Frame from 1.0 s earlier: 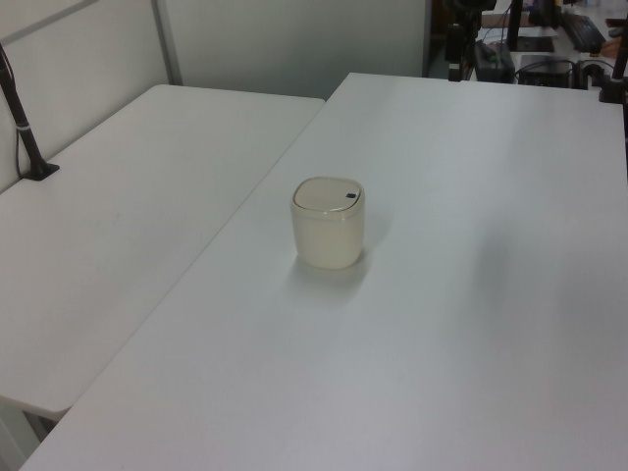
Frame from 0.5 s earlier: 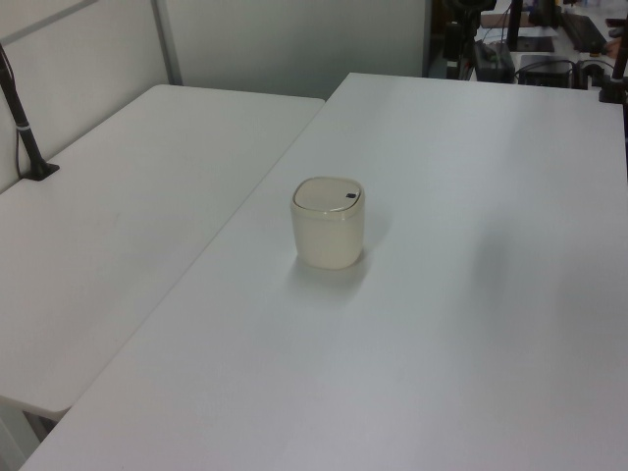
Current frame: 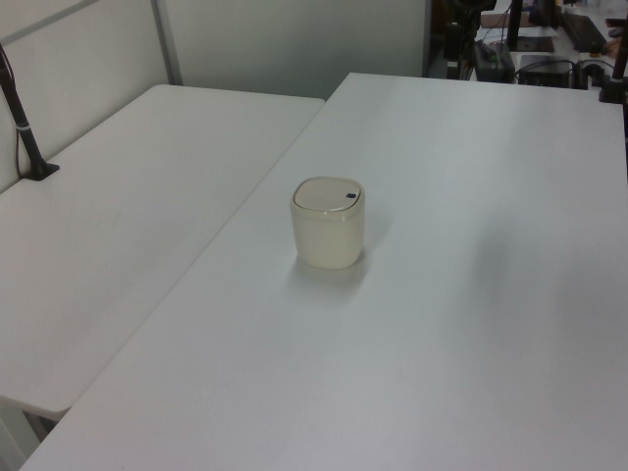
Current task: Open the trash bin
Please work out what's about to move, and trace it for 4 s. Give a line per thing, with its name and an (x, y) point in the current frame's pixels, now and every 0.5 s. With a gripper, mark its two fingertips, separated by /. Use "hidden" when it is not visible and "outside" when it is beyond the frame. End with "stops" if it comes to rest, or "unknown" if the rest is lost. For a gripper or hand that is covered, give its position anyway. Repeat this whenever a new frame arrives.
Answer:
cream trash bin lid: (327, 194) (327, 194) (327, 194) (327, 194) (327, 194) (327, 195) (310, 175) (304, 169) (304, 169)
gripper: (466, 60)/(454, 78) (460, 75)/(457, 81) (427, 101)/(427, 102) (372, 150)/(372, 150) (339, 184)/(339, 185) (339, 195)/(339, 195) (361, 157)/(361, 158) (426, 100)/(426, 100) (461, 77)/(459, 79)

